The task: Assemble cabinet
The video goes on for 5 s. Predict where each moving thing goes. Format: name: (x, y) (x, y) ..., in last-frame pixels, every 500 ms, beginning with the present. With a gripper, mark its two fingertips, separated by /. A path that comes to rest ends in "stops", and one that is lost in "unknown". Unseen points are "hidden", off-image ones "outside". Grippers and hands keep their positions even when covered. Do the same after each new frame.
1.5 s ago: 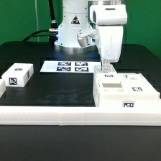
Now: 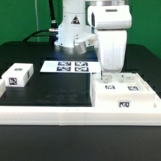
gripper: (105, 80)/(105, 79) (105, 82)/(105, 79) (107, 87)/(103, 75) (106, 77)/(103, 68) (102, 68)/(105, 61) (96, 69)/(111, 63) (95, 69)/(121, 64) (97, 70)/(127, 66) (99, 72)/(130, 70) (100, 72)/(132, 71) (97, 76)/(128, 75)

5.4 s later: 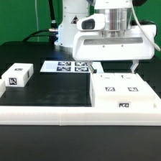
white cabinet body: (122, 91) (122, 91) (122, 91) (122, 91) (122, 91) (120, 91) (120, 88) (120, 86) (118, 84) (116, 82) (114, 80)
white cabinet door: (108, 84) (108, 84) (108, 84) (108, 84) (108, 84) (107, 83) (107, 80) (107, 76) (106, 75) (104, 74) (102, 73)
gripper: (97, 78)/(127, 77) (96, 86)/(127, 85) (95, 87)/(125, 86) (97, 88)/(127, 86) (104, 87)/(123, 87) (110, 87)/(117, 87) (110, 85)/(118, 84) (113, 72)/(120, 72) (111, 77)/(119, 77) (110, 62)/(117, 62) (110, 62)/(117, 62)

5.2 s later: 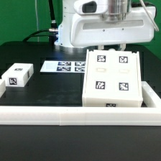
white cabinet body: (113, 80) (114, 77) (114, 76) (116, 75) (116, 75) (118, 77) (124, 80) stops
white cabinet door: (100, 72) (102, 73) (102, 73) (103, 72) (103, 73) (107, 77) (111, 86) stops
gripper: (107, 61)/(114, 61) (107, 50)/(114, 49) (107, 50)/(112, 49) (109, 47)/(113, 46) (111, 46)/(114, 45) (112, 45)/(113, 45) (112, 42)/(113, 42) (112, 42)/(113, 42) (113, 44)/(113, 44) (111, 48)/(112, 48) (91, 51)/(91, 51)

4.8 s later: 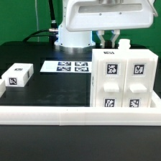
white cabinet top block: (18, 75) (18, 75) (18, 75) (18, 75) (18, 75) (18, 75) (18, 75) (18, 75) (18, 75) (18, 75) (15, 75)
gripper: (106, 48)/(107, 48) (72, 54)/(72, 54) (61, 54)/(61, 54) (31, 58)/(31, 58) (22, 58)/(22, 58) (17, 59)/(17, 59) (13, 59)/(13, 59) (1, 59)/(25, 59) outside/(27, 62) (3, 68)/(28, 69) (15, 70)/(17, 70)

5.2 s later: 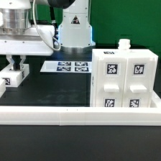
gripper: (16, 69)/(16, 69) (15, 63)/(15, 63) (15, 63)/(15, 63) (13, 63)/(13, 63) (13, 63)/(13, 63) (13, 63)/(13, 63) (13, 63)/(13, 63) (13, 63)/(13, 63) (3, 64)/(23, 64) outside/(27, 65) outside/(25, 71)

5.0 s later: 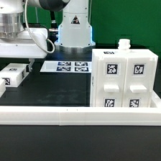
white cabinet top block: (13, 75) (13, 75) (13, 75) (13, 75) (21, 66) (41, 44) (46, 41) (62, 27) (104, 21) (104, 23) (118, 32)
gripper: outside/(25, 71) outside/(26, 73) (1, 74)/(25, 74) (3, 74)/(23, 74) (8, 65)/(28, 65) (31, 43)/(53, 42) (36, 39)/(59, 39) (54, 25)/(77, 25) (90, 18)/(117, 19) (92, 21)/(119, 22) (103, 28)/(130, 29)

